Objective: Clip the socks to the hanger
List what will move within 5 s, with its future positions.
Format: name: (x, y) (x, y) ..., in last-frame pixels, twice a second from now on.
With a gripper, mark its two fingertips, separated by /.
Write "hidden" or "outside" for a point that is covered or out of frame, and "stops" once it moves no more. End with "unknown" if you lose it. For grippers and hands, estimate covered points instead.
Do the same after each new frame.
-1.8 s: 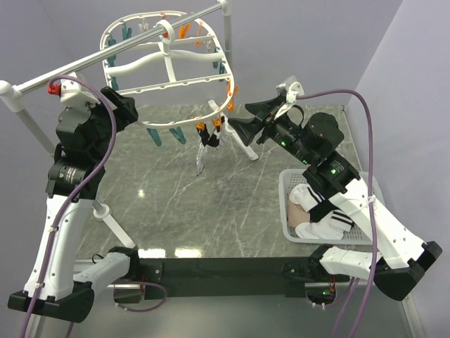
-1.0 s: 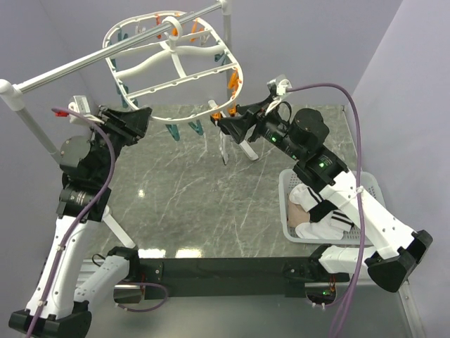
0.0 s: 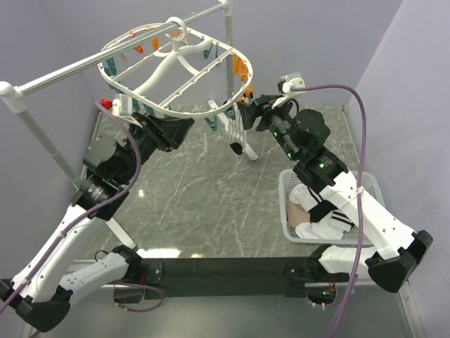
white oval clip hanger: (176, 73) (173, 72) (173, 70) (174, 70) (174, 69) (175, 68) (172, 66) (168, 67) (160, 72) (152, 79) (159, 78)
white pinstriped socks with black trim: (238, 127) (242, 120) (241, 123) (241, 124) hidden hidden (226, 142) (225, 144) (225, 143) (225, 142) (234, 130)
robot's left gripper: (182, 118)/(192, 119) (195, 120)/(206, 122) (178, 127)/(197, 129) (116, 131)/(139, 124) (102, 119)/(127, 103) (98, 110)/(116, 93) (105, 98)/(121, 82) (105, 90)/(118, 75) (100, 92)/(114, 76) (102, 96)/(111, 86) (112, 101)/(120, 93)
robot's right gripper: (239, 103)/(260, 96) (228, 117)/(246, 100) (212, 128)/(226, 105) (183, 135)/(193, 108) (172, 127)/(180, 107) (176, 123)/(182, 106) (175, 119)/(177, 112) (171, 118)/(172, 113) (164, 130)/(164, 125) (172, 131)/(173, 124) (183, 137)/(190, 111)

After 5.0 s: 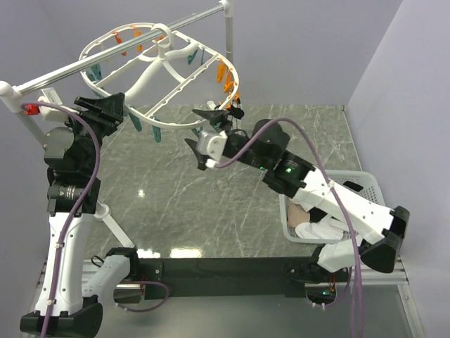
white oval clip hanger: (160, 77) (169, 78) (174, 79) (172, 79) (165, 78) stops
white pinstriped socks with black trim: (235, 129) (239, 119) (245, 105) (238, 104) (228, 92) (238, 98) (234, 97) (239, 102) (243, 106) (237, 116) (238, 118)
robot's left gripper: (113, 101)/(121, 94) (133, 106)/(141, 99) (153, 111)/(162, 106) (170, 115)/(180, 112) (177, 121)/(188, 119) (208, 121)/(220, 120) (205, 128)/(219, 129) (148, 138)/(168, 135) (96, 116)/(118, 98) (87, 102)/(104, 82) (94, 91)/(106, 73)
robot's right gripper: (185, 138)/(192, 111) (203, 127)/(219, 98) (225, 98)/(250, 87) (235, 89)/(259, 85) (223, 90)/(244, 86) (236, 82)/(259, 78) (231, 95)/(250, 86) (227, 98)/(245, 89) (223, 116)/(242, 94) (222, 123)/(240, 97) (220, 120)/(237, 94)

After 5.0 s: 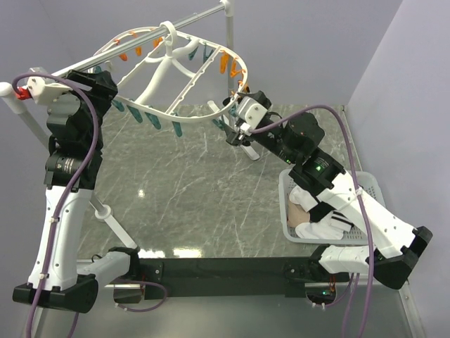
white oval clip hanger: (167, 76) (163, 72) (157, 71) (150, 70) (136, 76) (139, 73) (141, 70) (141, 67) (147, 61) (152, 64) (150, 74)
white pinstriped socks with black trim: (238, 118) (234, 121) (227, 123) (220, 125) (213, 126) (218, 117) (214, 114) (210, 107) (214, 103) (218, 104) (219, 102)
robot's left gripper: (94, 90)/(106, 73) (99, 92)/(108, 73) (110, 86)/(115, 75) (105, 89)/(107, 84) (93, 99)/(94, 94) (105, 100)/(106, 96) (120, 100)/(121, 96) (122, 101)/(123, 96) (113, 112)/(122, 99) (81, 102)/(96, 84) (71, 104)/(86, 84)
robot's right gripper: (220, 119)/(237, 94) (219, 114)/(236, 90) (221, 111)/(238, 89) (219, 108)/(236, 88) (211, 123)/(225, 100) (205, 146)/(212, 118) (183, 148)/(187, 125) (180, 124)/(183, 117) (188, 114)/(190, 109) (190, 120)/(191, 115) (192, 130)/(192, 125)

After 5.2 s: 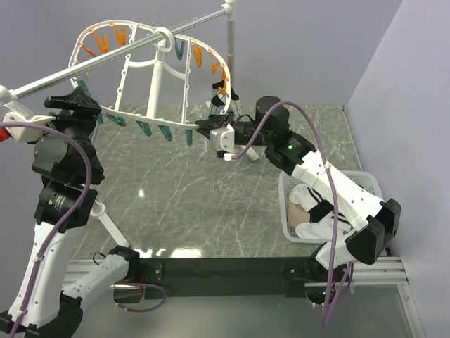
white oval clip hanger: (150, 77) (155, 78) (159, 78) (159, 79) (151, 78) (147, 76) (154, 81) (157, 81) stops
white pinstriped socks with black trim: (222, 101) (221, 97) (219, 91) (216, 85) (211, 83) (202, 76) (213, 83) (213, 84) (211, 83) stops
robot's left gripper: (66, 109)/(79, 88) (75, 111)/(88, 91) (86, 119)/(95, 103) (96, 123)/(103, 110) (94, 126)/(108, 111) (101, 130)/(124, 123) (120, 129)/(143, 127) (130, 122)/(152, 121) (135, 124)/(155, 123) (137, 125)/(154, 124) (143, 125)/(155, 126)
robot's right gripper: (195, 129)/(195, 124) (196, 127)/(196, 122) (201, 112)/(207, 89) (207, 101)/(216, 79) (201, 100)/(209, 80) (201, 83)/(212, 59) (214, 106)/(219, 78) (226, 125)/(231, 96) (234, 132)/(244, 103) (197, 159)/(203, 135) (168, 157)/(174, 142)

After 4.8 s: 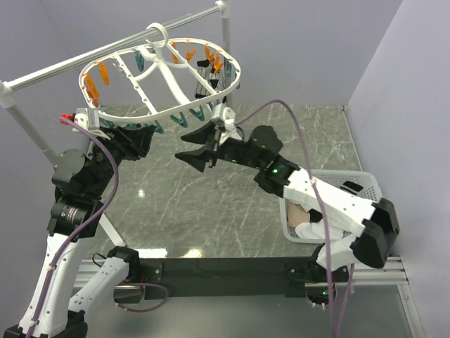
robot's left gripper: (140, 125)/(153, 125) (145, 124)/(157, 126) (145, 125)/(158, 127) (143, 125)/(156, 126) (130, 135)/(150, 135) (138, 140)/(152, 139) (143, 129)/(153, 127) (143, 123)/(155, 120) (150, 122)/(164, 120) (151, 122)/(167, 120) (150, 127)/(166, 125)
robot's right gripper: (175, 154)/(180, 138) (160, 146)/(165, 132) (152, 141)/(157, 128) (151, 133)/(154, 126) (152, 128)/(154, 125) (155, 129)/(157, 125) stops

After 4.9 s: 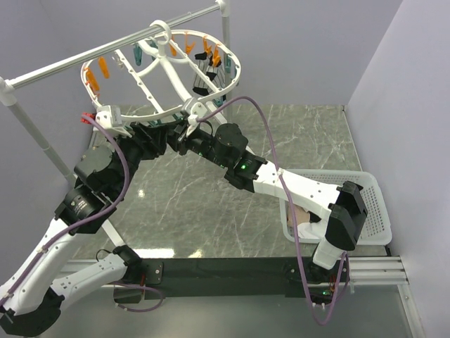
robot's left gripper: (151, 127)/(166, 125) (148, 125)/(163, 122) (150, 121)/(164, 119) (152, 119)/(160, 117) (154, 118)/(160, 117) (155, 119)/(160, 118) (160, 122)/(165, 121) (163, 122)/(169, 121) stops
robot's right gripper: (157, 129)/(160, 125) (157, 130)/(160, 126) (157, 131)/(160, 127) (157, 130)/(160, 127) (162, 141)/(170, 129) (194, 146)/(204, 130) (274, 143)/(296, 146) (310, 175)/(326, 190) (317, 184)/(327, 199) (317, 191)/(325, 203) (321, 192)/(322, 194)

